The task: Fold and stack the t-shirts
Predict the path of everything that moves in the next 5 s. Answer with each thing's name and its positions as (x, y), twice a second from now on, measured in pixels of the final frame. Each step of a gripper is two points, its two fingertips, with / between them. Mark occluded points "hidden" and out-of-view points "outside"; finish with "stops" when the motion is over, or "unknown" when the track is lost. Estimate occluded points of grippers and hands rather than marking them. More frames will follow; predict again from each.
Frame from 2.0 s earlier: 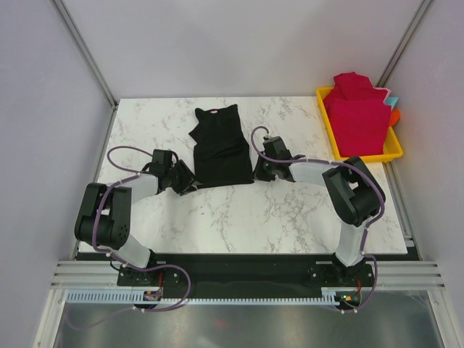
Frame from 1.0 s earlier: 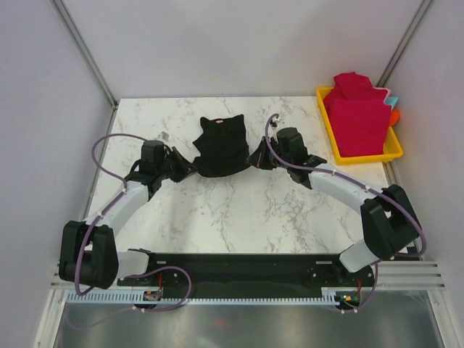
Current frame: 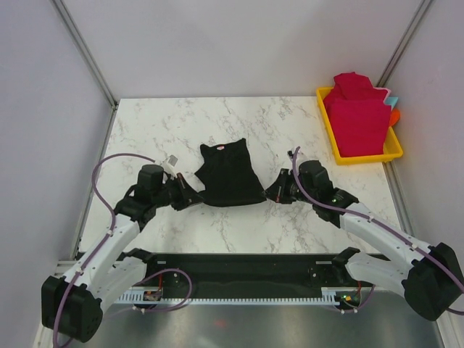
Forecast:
black t-shirt: (229, 175) (230, 169) (230, 161) (228, 158) (228, 161) (230, 169) stops
robot's left gripper: (204, 199)/(204, 199) (208, 178)/(208, 178) (208, 152)/(208, 152) (193, 153)/(204, 137) (192, 167)/(203, 154) (200, 173)/(211, 162) (202, 161)/(212, 152) (203, 150)/(212, 142) (207, 150)/(216, 143) (214, 151)/(214, 151) (213, 143)/(213, 143)
robot's right gripper: (263, 194)/(263, 194) (263, 168)/(263, 168) (255, 136)/(255, 136) (240, 123)/(255, 127) (242, 161)/(253, 163) (244, 172)/(258, 173) (250, 156)/(262, 161) (253, 153)/(257, 155) (253, 154)/(257, 155) (255, 154)/(255, 155) (254, 146)/(254, 146)

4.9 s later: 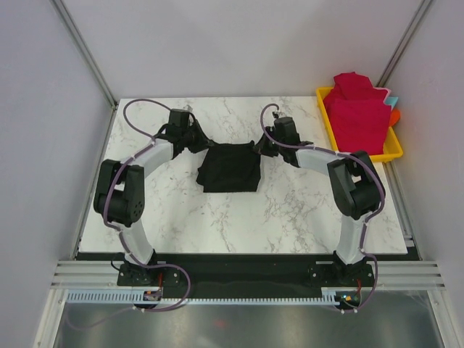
black t-shirt: (231, 167) (230, 167) (232, 164) (233, 162) (233, 162) (232, 163) (231, 163) (232, 163) (234, 163) stops
robot's right gripper: (254, 149)/(254, 149) (251, 145)/(251, 145) (254, 148)/(254, 148) (253, 148)/(253, 148) (255, 151)/(255, 151) (247, 142)/(264, 142) (252, 147)/(266, 149) (257, 152)/(257, 152) (258, 146)/(258, 146) (260, 145)/(260, 145) (264, 146)/(264, 146)

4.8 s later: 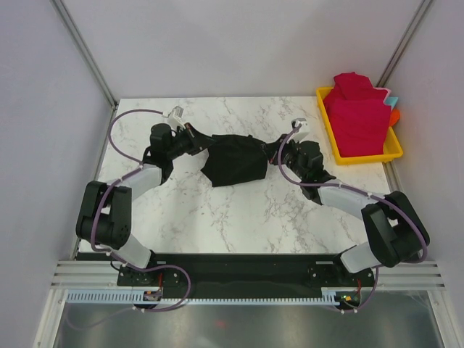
robot's left gripper: (215, 139)/(215, 139) (217, 139)/(217, 139) (214, 141)/(214, 141) (205, 146)/(205, 146) (205, 140)/(208, 136) (211, 136)/(220, 130) (218, 155)/(221, 153) (219, 161)/(222, 159) (219, 145)/(222, 142) (214, 141)/(217, 138) (204, 148)/(215, 139)
robot's right gripper: (262, 146)/(262, 146) (266, 150)/(266, 150) (262, 143)/(262, 143) (250, 134)/(250, 134) (247, 137)/(256, 137) (251, 130)/(269, 132) (247, 150)/(247, 150) (252, 157)/(252, 157) (250, 136)/(250, 136) (256, 137)/(258, 139) (263, 142)/(270, 147)

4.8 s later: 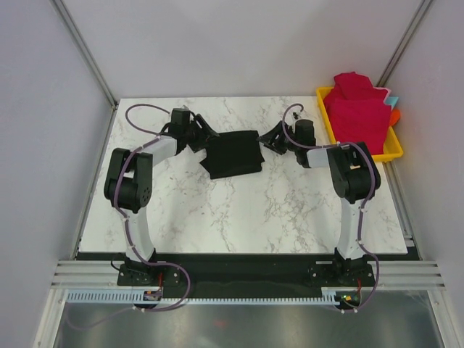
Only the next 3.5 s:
black t-shirt: (233, 154) (231, 154) (228, 154) (212, 154) (177, 154) (159, 155) stops
robot's left gripper: (207, 145)/(218, 136) (201, 157)/(211, 150) (209, 150)/(209, 150) (192, 153)/(192, 153) (131, 165)/(137, 161) (123, 149)/(141, 133) (172, 174)/(191, 162) (180, 176)/(198, 168)
robot's right gripper: (259, 139)/(265, 145) (268, 151)/(274, 156) (265, 149)/(270, 153) (265, 147)/(271, 151) (266, 147)/(271, 151) (263, 148)/(275, 156) (289, 146)/(311, 150) (309, 166)/(332, 172)

